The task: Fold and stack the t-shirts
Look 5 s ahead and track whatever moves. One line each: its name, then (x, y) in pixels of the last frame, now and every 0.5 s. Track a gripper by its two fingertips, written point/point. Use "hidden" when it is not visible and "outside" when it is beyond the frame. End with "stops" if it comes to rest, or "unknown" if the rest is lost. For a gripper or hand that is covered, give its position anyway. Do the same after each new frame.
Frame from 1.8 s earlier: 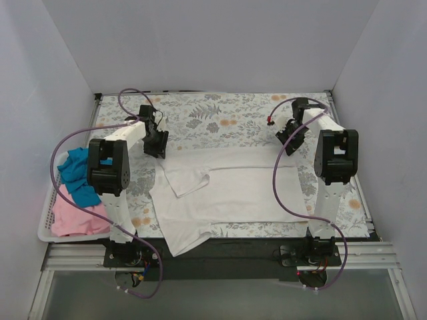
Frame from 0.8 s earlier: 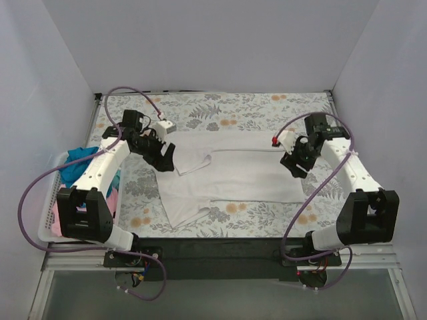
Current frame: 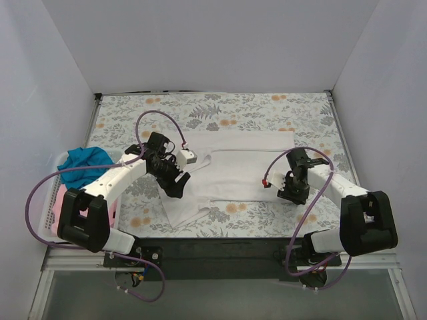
white t-shirt: (225, 170) (225, 170) (226, 169) (228, 165) (229, 160) stops
robot's left gripper: (175, 186)/(182, 197) (172, 204)/(176, 216) (173, 209)/(174, 212) (177, 186)/(177, 188) (173, 164)/(173, 165) (174, 157)/(174, 158) (173, 156)/(174, 157) (173, 154)/(174, 155) (163, 152)/(171, 157) (162, 178)/(167, 180) (163, 174)/(170, 177)
robot's right gripper: (297, 203)/(298, 197) (300, 198)/(300, 198) (301, 197)/(301, 197) (302, 182)/(302, 182) (301, 167)/(301, 167) (299, 161)/(299, 161) (299, 158)/(299, 158) (297, 158)/(297, 158) (296, 154)/(299, 149) (293, 173)/(294, 171) (286, 167)/(289, 164)

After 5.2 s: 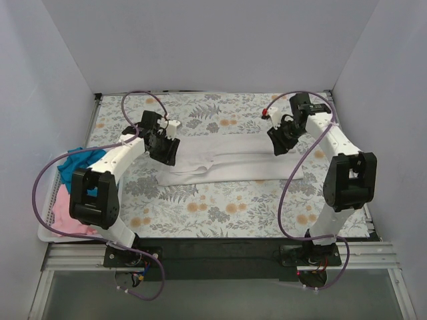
white t-shirt: (230, 158) (230, 158) (230, 158) (230, 158) (230, 158) (230, 158) (230, 158) (230, 158) (231, 158) (233, 167) (234, 170)
robot's left gripper: (168, 161)/(175, 164) (170, 171)/(179, 171) (169, 172)/(177, 171) (172, 170)/(176, 169) (177, 157)/(178, 157) (180, 149)/(183, 148) (180, 139)/(182, 138) (193, 151)/(196, 151) (197, 139)/(200, 139) (183, 145)/(186, 146) (185, 165)/(187, 166)
robot's right gripper: (275, 155)/(279, 150) (222, 161)/(226, 155) (207, 172)/(211, 163) (206, 172)/(209, 165) (210, 161)/(210, 161) (209, 150)/(215, 142) (240, 145)/(247, 138) (259, 145)/(264, 141) (264, 149)/(268, 145) (269, 167)/(272, 163) (281, 158)/(283, 155)

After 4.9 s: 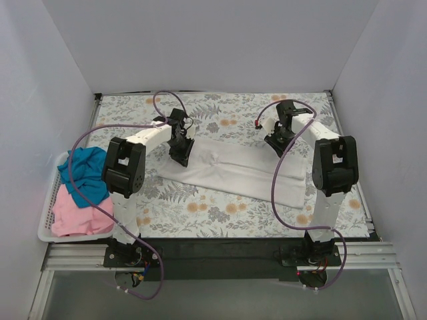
white t-shirt: (234, 171) (233, 163) (203, 167) (202, 167) (203, 165) (214, 155) (222, 153) stops
robot's left gripper: (185, 165)/(187, 166) (190, 140)/(191, 140) (196, 120)/(198, 121) (191, 143)/(193, 143) (194, 148)/(196, 148) (206, 138)/(208, 138) (207, 137)/(211, 137) (189, 112)/(202, 124) (198, 192)/(200, 211) (203, 201)/(203, 212) (203, 205)/(203, 207)
robot's right gripper: (280, 157)/(283, 153) (276, 180)/(278, 176) (243, 193)/(244, 188) (219, 146)/(222, 142) (227, 145)/(230, 142) (241, 135)/(244, 133) (243, 129)/(246, 126) (242, 102)/(256, 83) (252, 204)/(246, 184) (252, 209)/(248, 198) (247, 204)/(247, 202)

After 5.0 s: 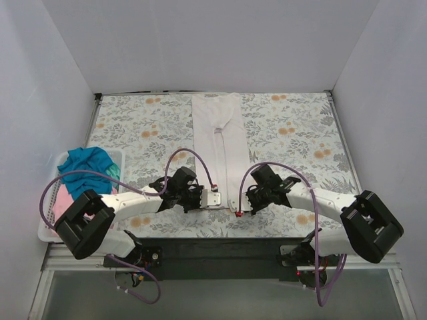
white t-shirt: (222, 153) (222, 155) (222, 150) (222, 144) (222, 141) stops
robot's left gripper: (203, 205)/(203, 207) (203, 211)/(203, 213) (203, 171)/(203, 173) (202, 145)/(202, 147) (201, 144)/(201, 146) (186, 123)/(196, 132) (207, 173)/(212, 172) (200, 178)/(204, 175) (196, 167)/(200, 165) (200, 174)/(202, 182) (201, 174)/(203, 181)
robot's right gripper: (247, 203)/(247, 203) (243, 211)/(243, 211) (240, 171)/(240, 171) (238, 147)/(238, 147) (239, 148)/(239, 148) (239, 139)/(243, 120) (232, 173)/(237, 166) (237, 175)/(241, 173) (245, 166)/(249, 162) (250, 180)/(250, 171) (247, 178)/(246, 173)

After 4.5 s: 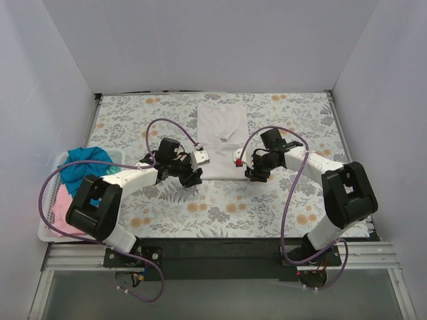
white t-shirt: (223, 142) (223, 140) (222, 138) (223, 152) (223, 170) (224, 180) (224, 172) (224, 183) (225, 194) stops
robot's left gripper: (200, 174)/(202, 182) (201, 174)/(203, 181) (202, 174)/(202, 176) (201, 153)/(201, 155) (193, 181)/(193, 183) (194, 176)/(194, 178) (196, 153)/(197, 154) (197, 162)/(197, 163) (199, 175)/(199, 176) (198, 174)/(200, 179) (215, 156)/(216, 167)
robot's right gripper: (250, 180)/(250, 171) (247, 178)/(246, 173) (247, 172)/(247, 172) (248, 147)/(248, 147) (250, 179)/(250, 179) (250, 175)/(250, 175) (246, 150)/(246, 150) (244, 162)/(244, 162) (248, 178)/(248, 178) (252, 187)/(252, 179) (240, 153)/(240, 153)

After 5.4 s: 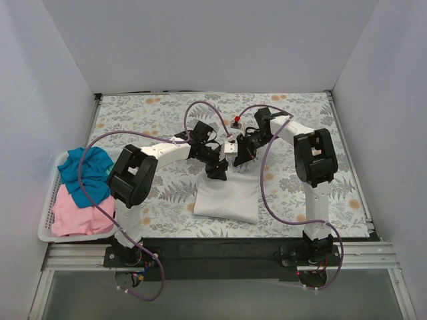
robot's left gripper: (227, 170)/(227, 180) (228, 178)/(227, 181) (227, 173)/(227, 182) (227, 175)/(227, 179) (230, 172)/(230, 174) (229, 170)/(229, 172) (229, 167)/(229, 170) (213, 155)/(216, 167) (205, 159)/(211, 168) (202, 163)/(207, 170) (205, 162)/(205, 163)
robot's right gripper: (234, 165)/(234, 165) (229, 174)/(229, 174) (228, 176)/(228, 176) (228, 177)/(228, 177) (227, 178)/(227, 178) (228, 178)/(228, 178) (228, 178)/(228, 178) (237, 160)/(239, 154) (253, 168)/(255, 162) (254, 176)/(256, 171) (257, 171)/(257, 171)

